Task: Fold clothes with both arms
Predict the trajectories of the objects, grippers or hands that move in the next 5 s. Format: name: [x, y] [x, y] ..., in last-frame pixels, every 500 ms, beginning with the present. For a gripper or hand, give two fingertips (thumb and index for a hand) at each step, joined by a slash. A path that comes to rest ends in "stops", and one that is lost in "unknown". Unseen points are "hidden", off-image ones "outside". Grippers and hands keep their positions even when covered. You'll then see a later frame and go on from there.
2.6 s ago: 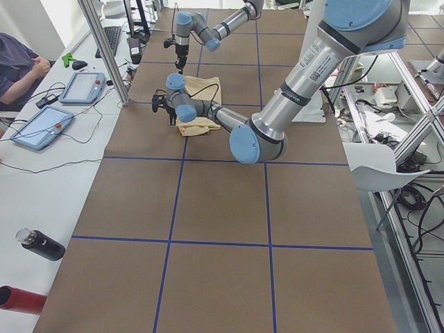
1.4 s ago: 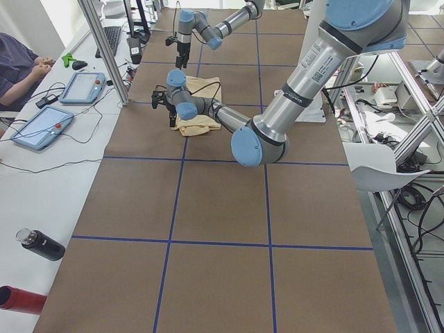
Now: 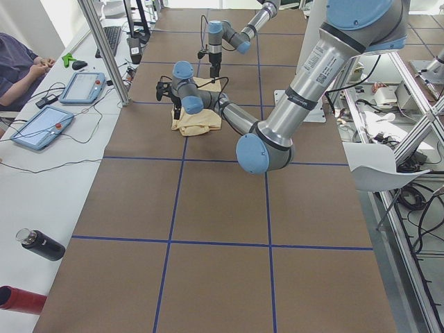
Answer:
pale yellow shirt: [198, 105] [199, 105] [199, 104] [209, 99] [223, 91] [231, 87] stops
hand on the left: [42, 65]/[48, 68] [38, 63]/[44, 65] [34, 62]/[39, 61] [33, 61]/[39, 61] [34, 62]/[39, 61] [35, 63]/[40, 62] [36, 63]/[42, 64] [39, 64]/[45, 66] [41, 65]/[48, 68] stops
hand on the right: [45, 59]/[50, 65] [44, 59]/[49, 66] [43, 60]/[49, 66] [43, 60]/[49, 66] [44, 60]/[50, 66] [44, 60]/[50, 66] [43, 60]/[49, 66] [43, 59]/[46, 66] [42, 59]/[43, 65] [39, 59]/[38, 65] [34, 60]/[29, 65]
robot's left gripper: [176, 119]/[177, 104] [176, 119]/[177, 104] [176, 119]/[177, 104] [176, 118]/[177, 103] [176, 120]/[177, 105] [177, 122]/[178, 107] [195, 117]/[196, 102] [227, 109]/[225, 94] [242, 109]/[238, 95] [239, 113]/[235, 99] [232, 115]/[229, 102]
robot's right gripper: [214, 83]/[217, 78] [215, 84]/[217, 81] [215, 79]/[215, 79] [225, 70]/[225, 70] [248, 70]/[248, 70] [266, 73]/[266, 73] [254, 74]/[256, 71] [231, 65]/[236, 62] [223, 60]/[228, 59] stops

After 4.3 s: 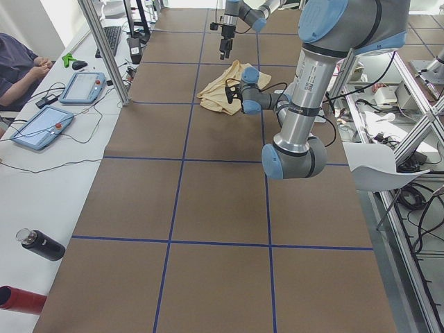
pale yellow shirt: [233, 87] [233, 87] [233, 87] [233, 87] [233, 87] [233, 86] [231, 88] [227, 92] [220, 95] [215, 97] [211, 99]
hand on the right: [42, 59]/[42, 65] [36, 59]/[33, 65] [33, 60]/[26, 66] [33, 60]/[27, 67] [33, 60]/[28, 67] [34, 59]/[31, 65] [37, 59]/[37, 64] [42, 58]/[46, 64] stops
robot's left gripper: [242, 111]/[239, 97] [234, 114]/[230, 100] [231, 116]/[228, 103] [231, 115]/[228, 103] [231, 115]/[228, 104] [230, 113]/[229, 106] [229, 108]/[228, 107] [210, 110]/[209, 109] [190, 110]/[190, 110] [177, 106]/[177, 105] [171, 107]/[171, 102]

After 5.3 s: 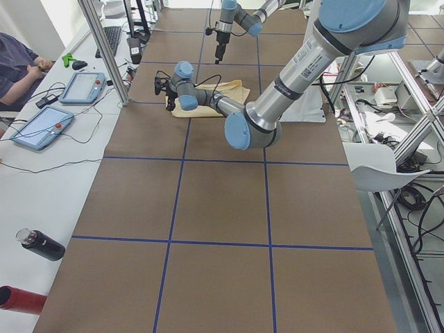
hand on the right: [41, 60]/[45, 68] [41, 60]/[44, 68] [41, 60]/[44, 68] [42, 60]/[45, 67] [42, 60]/[46, 67] [43, 60]/[46, 66] [43, 60]/[47, 65] [43, 60]/[44, 65] [40, 60]/[39, 65] [31, 61]/[24, 65] [29, 61]/[21, 66]
robot's left gripper: [168, 109]/[168, 98] [176, 112]/[176, 97] [180, 113]/[180, 97] stops
robot's right gripper: [217, 65]/[220, 62] [215, 78]/[215, 71] [211, 87]/[209, 79] [213, 92]/[210, 83] [212, 93]/[211, 88] [211, 93]/[210, 90] [210, 92]/[209, 90] [210, 91]/[210, 91] [209, 84]/[209, 84] [213, 77]/[213, 77] [214, 79]/[213, 74]

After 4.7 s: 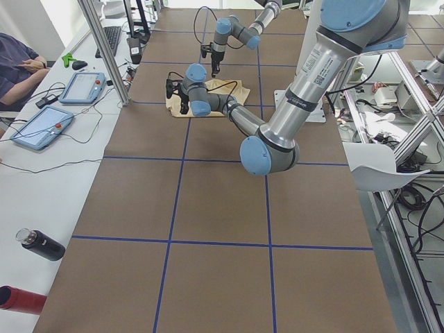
hand on the left: [43, 68]/[49, 69] [43, 66]/[49, 68] [43, 65]/[49, 68] [43, 65]/[49, 67] [44, 65]/[49, 67] [44, 65]/[49, 67] [44, 65]/[50, 68] [43, 64]/[49, 68] [41, 64]/[48, 67] [35, 62]/[40, 63] [31, 61]/[36, 61]
hand on the right: [27, 61]/[17, 65] [30, 61]/[23, 66] [34, 61]/[29, 68] [37, 61]/[36, 67] [41, 60]/[42, 67] [45, 60]/[48, 66] [45, 60]/[50, 65] [45, 60]/[50, 65] [45, 60]/[49, 66] [43, 60]/[48, 67] [41, 60]/[46, 68]
robot's left gripper: [181, 112]/[181, 96] [181, 112]/[181, 96] [182, 112]/[181, 96] [182, 112]/[182, 96] [183, 111]/[183, 95] [184, 111]/[183, 95] [184, 110]/[183, 95] [184, 110]/[183, 95] [207, 102]/[205, 87] [236, 101]/[230, 86] [247, 110]/[240, 96]
robot's right gripper: [214, 77]/[213, 76] [216, 80]/[214, 73] [229, 83]/[225, 74] [235, 87]/[232, 80] [236, 84]/[235, 81] [239, 77]/[239, 77] [245, 75]/[244, 72] [247, 73]/[246, 69] [241, 72]/[239, 66] [238, 72]/[237, 65] [237, 71]/[236, 64]

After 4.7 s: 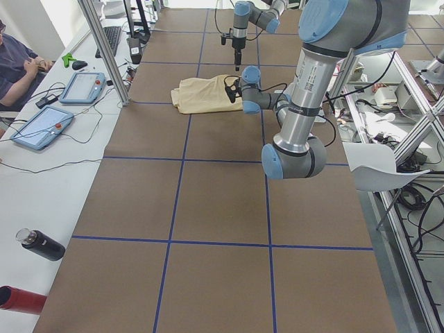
hand on the left: [31, 60]/[36, 60] [30, 61]/[35, 61] [29, 62]/[34, 61] [29, 62]/[34, 61] [34, 62]/[40, 63] [40, 63]/[45, 65] stops
hand on the right: [42, 60]/[47, 68] [41, 60]/[46, 68] [40, 60]/[44, 68] [40, 60]/[44, 68] [41, 60]/[46, 67] [42, 60]/[46, 67] [38, 60]/[38, 67] [35, 61]/[31, 67] [32, 62]/[26, 67] [34, 61]/[29, 67] [36, 61]/[33, 66]
robot's left gripper: [244, 105]/[237, 91] [247, 110]/[240, 97] [248, 108]/[241, 96] [247, 108]/[241, 97] [246, 106]/[242, 99] [245, 102]/[244, 101] [245, 99]/[245, 99] stops
robot's right gripper: [237, 71]/[236, 65] [236, 70]/[236, 64] [236, 69]/[235, 63] [236, 68]/[235, 63] [236, 68]/[235, 63] [236, 69]/[236, 63] [237, 72]/[241, 66] [238, 80]/[244, 73] [240, 84]/[246, 76] stops

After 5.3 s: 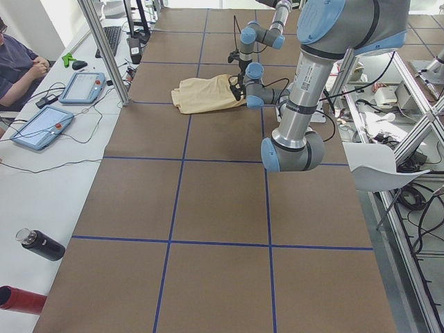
pale yellow shirt: [212, 94] [213, 93] [214, 93] [215, 93] [216, 93] [213, 93] [209, 94] [203, 94] stops
hand on the right: [37, 60]/[35, 66] [41, 60]/[44, 65] [42, 60]/[47, 66] [41, 60]/[46, 67] [40, 60]/[44, 69] [41, 60]/[45, 68] [42, 60]/[45, 68] [42, 60]/[46, 67] [42, 60]/[45, 67] stops
robot's left gripper: [245, 97]/[245, 97] [245, 97]/[245, 97] [244, 97]/[244, 97] [244, 97]/[244, 96] [252, 94]/[252, 94] [253, 91]/[253, 91] [229, 87]/[228, 87] [203, 92]/[203, 92] [195, 100]/[195, 100] [194, 102]/[192, 96] [190, 114]/[185, 99]
robot's right gripper: [241, 87]/[246, 79] [242, 86]/[246, 81] [243, 84]/[244, 84] [245, 83]/[246, 82] [250, 80]/[250, 80] [245, 75]/[245, 75] [224, 70]/[224, 70] [205, 73]/[206, 73] [192, 82]/[193, 82] [189, 83]/[189, 83] [187, 75]/[192, 72]

